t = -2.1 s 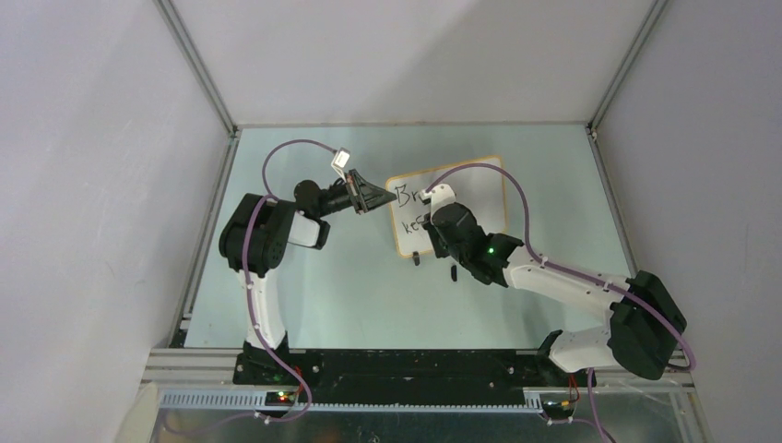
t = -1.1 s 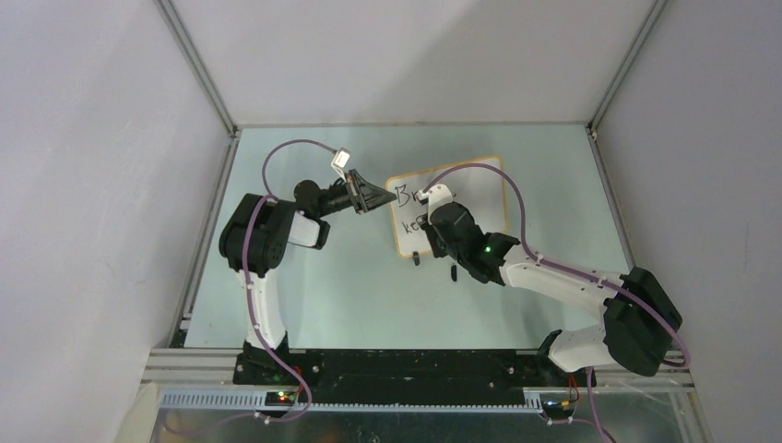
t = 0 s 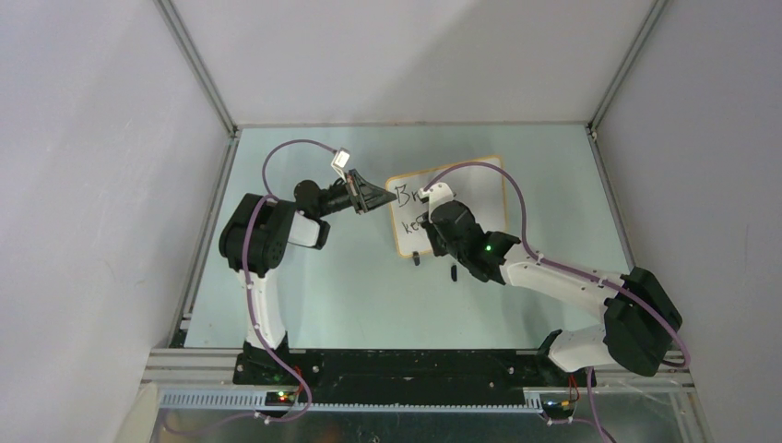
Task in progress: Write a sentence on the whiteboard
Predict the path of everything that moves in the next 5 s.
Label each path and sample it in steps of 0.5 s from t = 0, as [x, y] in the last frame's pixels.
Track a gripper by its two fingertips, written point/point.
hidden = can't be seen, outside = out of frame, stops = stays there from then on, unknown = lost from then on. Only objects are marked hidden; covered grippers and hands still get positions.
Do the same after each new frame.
marker pen: [425, 225] [428, 229] [432, 226] [433, 222] [431, 221] [430, 221] [430, 222] [431, 223] [440, 224] stops
robot's right gripper: [432, 233]/[434, 232] [436, 236]/[437, 235] [439, 233]/[440, 232] [434, 225]/[435, 225] [434, 227]/[436, 226] [435, 227]/[436, 227] [435, 227]/[436, 227] [436, 229]/[437, 228] [442, 227]/[444, 227] stops

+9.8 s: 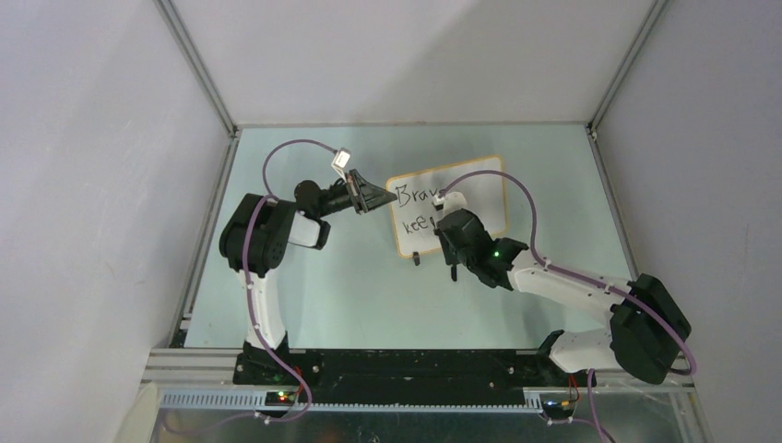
marker pen: [440, 235] [444, 228] [441, 226] [440, 226] [439, 225] [441, 225] [442, 226] [440, 229] [449, 231] [459, 230] [467, 228]
robot's right gripper: [446, 244]/[448, 244] [445, 233]/[447, 233] [444, 230]/[445, 229] [444, 230]/[445, 230] [445, 229]/[446, 229] [447, 228]/[448, 228] [450, 232]/[452, 231] [445, 236]/[446, 235] [451, 235]/[452, 234] [457, 233]/[458, 233] [467, 229]/[469, 228]

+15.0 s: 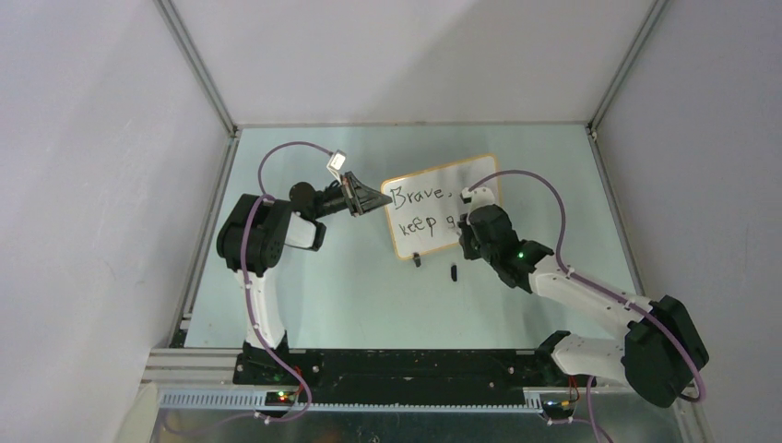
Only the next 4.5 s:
marker pen: [463, 233] [462, 233] [461, 233] [462, 233] [470, 232] [476, 228] stops
robot's right gripper: [464, 238]/[465, 238] [462, 237]/[463, 237] [461, 237]/[463, 237] [463, 238]/[464, 237] [469, 235]/[470, 235] [476, 227]/[477, 227] stops

